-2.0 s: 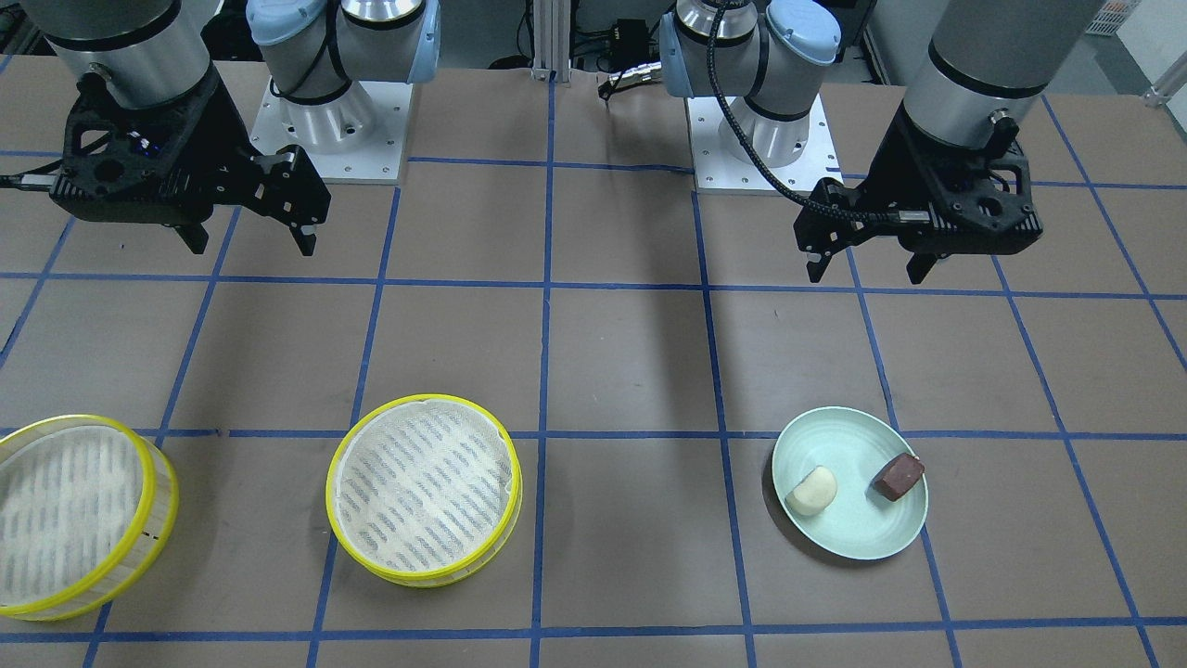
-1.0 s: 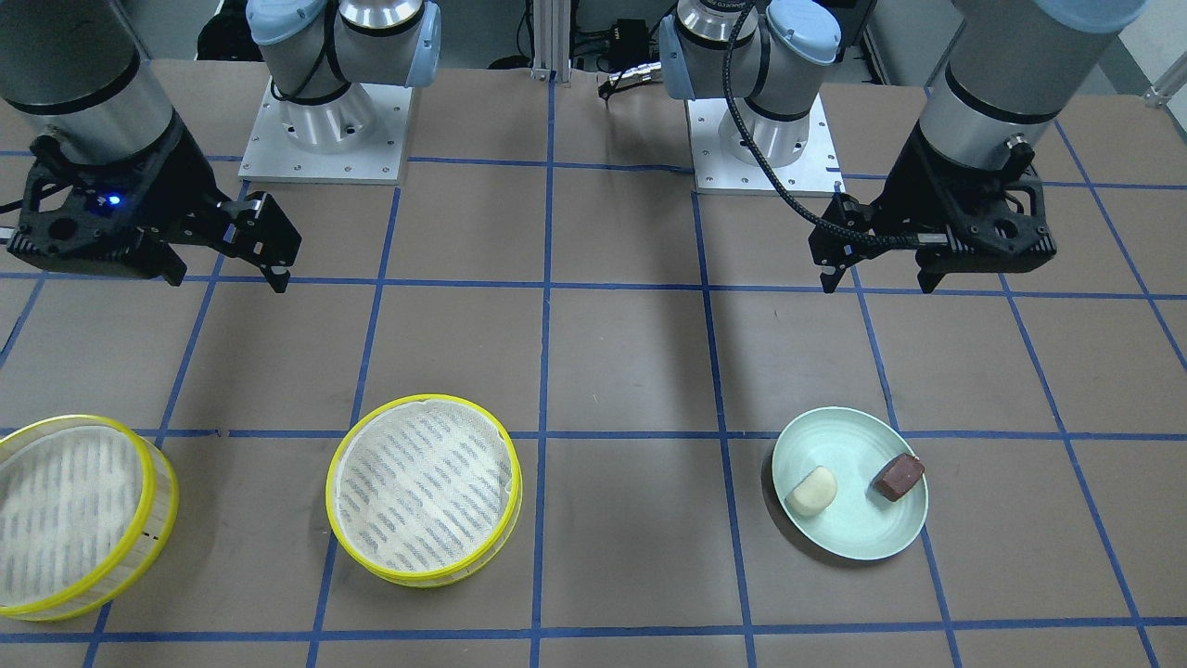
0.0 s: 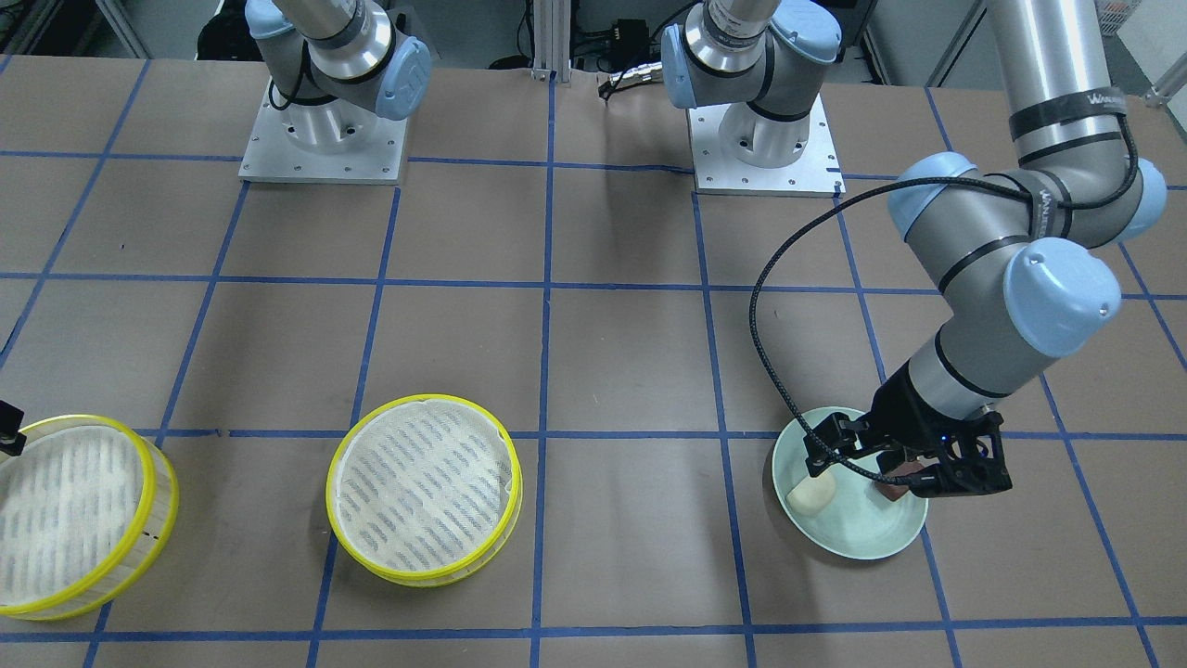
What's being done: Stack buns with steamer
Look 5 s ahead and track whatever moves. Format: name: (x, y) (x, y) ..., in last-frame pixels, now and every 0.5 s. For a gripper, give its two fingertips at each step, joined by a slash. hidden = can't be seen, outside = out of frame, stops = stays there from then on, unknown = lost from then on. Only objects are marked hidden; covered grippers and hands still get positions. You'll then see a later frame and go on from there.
white bun: (812, 492) (812, 492) (812, 492) (812, 492) (745, 495) (664, 494) (568, 479) (471, 463) (409, 454) hidden hidden
yellow-rimmed steamer tray: (71, 516) (71, 516) (71, 516) (71, 516) (73, 500) (75, 486) (67, 483) (60, 481) (74, 475) (181, 471) (312, 469)
robot's left gripper: (877, 465)/(811, 469) (851, 489)/(792, 493) (843, 489)/(790, 494) (823, 495)/(804, 497) (802, 506)/(793, 509) (653, 491)/(647, 494) (516, 470)/(509, 472) (477, 459)/(466, 462) (501, 448)/(442, 469) (578, 455)/(510, 472) (764, 450)/(693, 453)
robot's right gripper: (19, 444)/outside outside outside outside outside outside outside outside outside (41, 450)/(33, 449) (236, 441)/(228, 439)

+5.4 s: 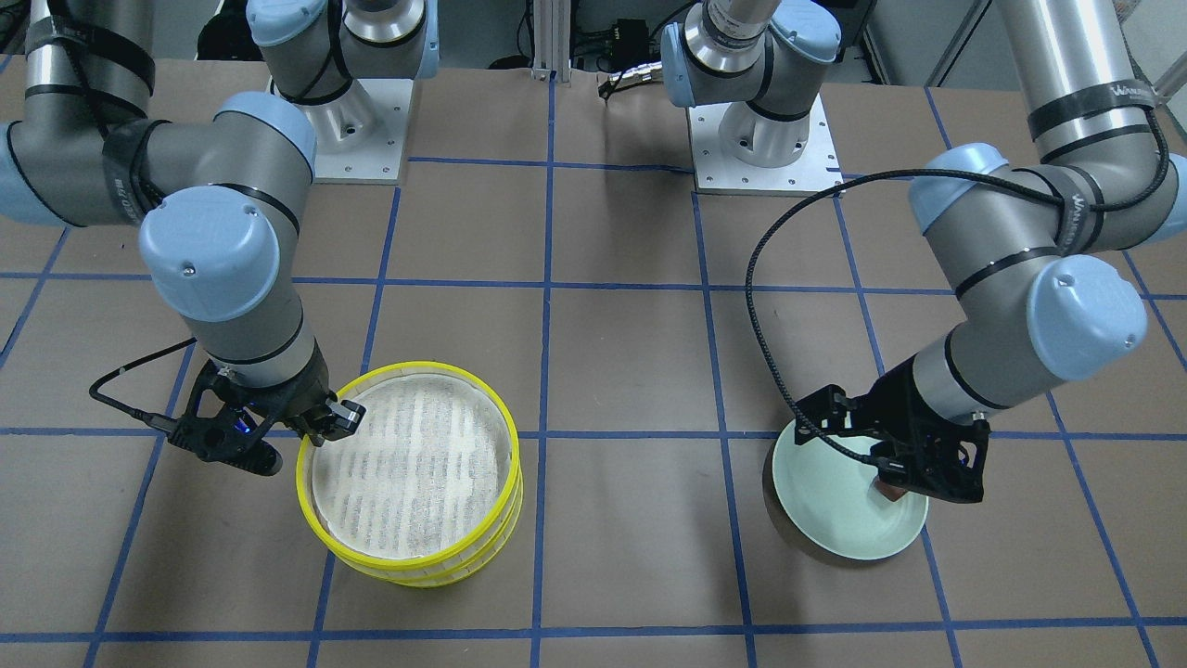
brown bun: (898, 477) (898, 477) (898, 477) hidden hidden hidden hidden (805, 488) (705, 473) (589, 453) (471, 433)
robot's left gripper: (864, 456)/(795, 439) (935, 467)/(868, 434) (939, 493)/(876, 455) (923, 496)/(865, 460) (902, 490)/(872, 471) (891, 490)/(879, 486) (851, 499)/(843, 497) (808, 498)/(801, 498) (711, 483)/(705, 484) (568, 468)/(563, 471) (465, 443)/(458, 447)
robot's right gripper: (319, 433)/(312, 431) (331, 432)/(324, 430) (331, 432)/(324, 430) (334, 430)/(327, 427) (329, 434)/(322, 431) (329, 437)/(322, 435) (330, 437)/(323, 435) (331, 444)/(321, 441) (346, 449)/(303, 434) (353, 420)/(276, 397) (332, 321)/(243, 302)

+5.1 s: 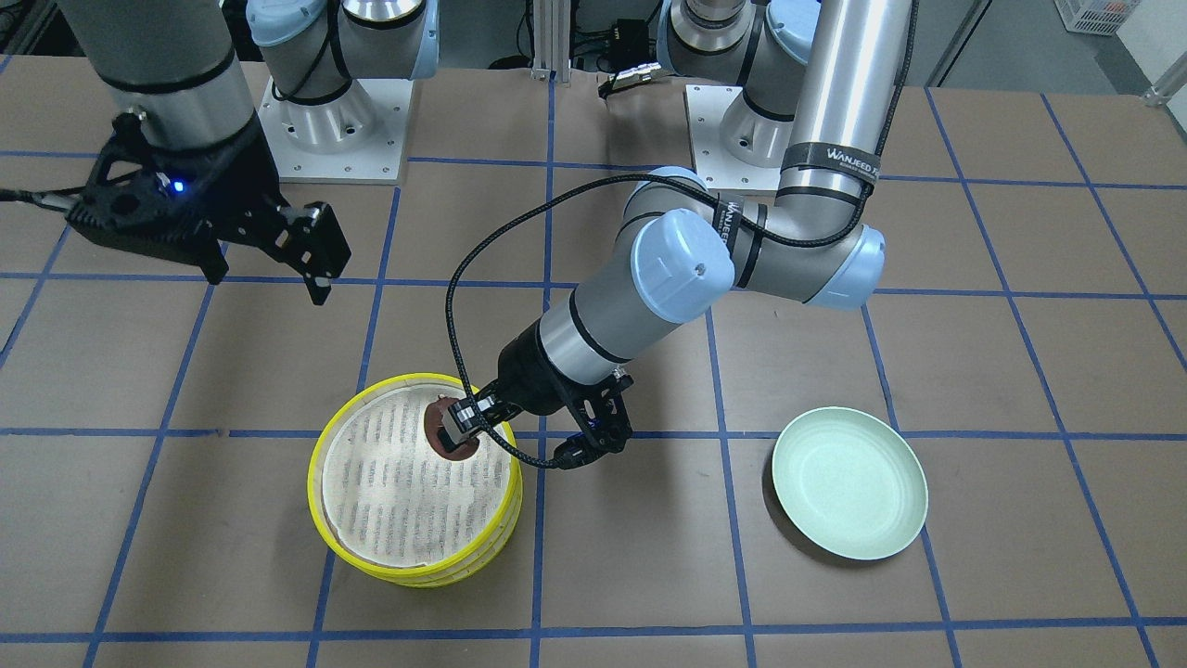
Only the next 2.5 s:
brown bun: (449, 429) (439, 486) (433, 496) (427, 498) stops
robot's left gripper: (456, 440)/(448, 444) (468, 425)/(415, 446) (498, 426)/(431, 445) (582, 423)/(511, 428) (753, 403)/(676, 395) (897, 315)/(808, 311)
robot's right gripper: (322, 300)/(230, 281) (315, 233)/(211, 227) (317, 240)/(206, 248) (325, 237)/(216, 247) stops

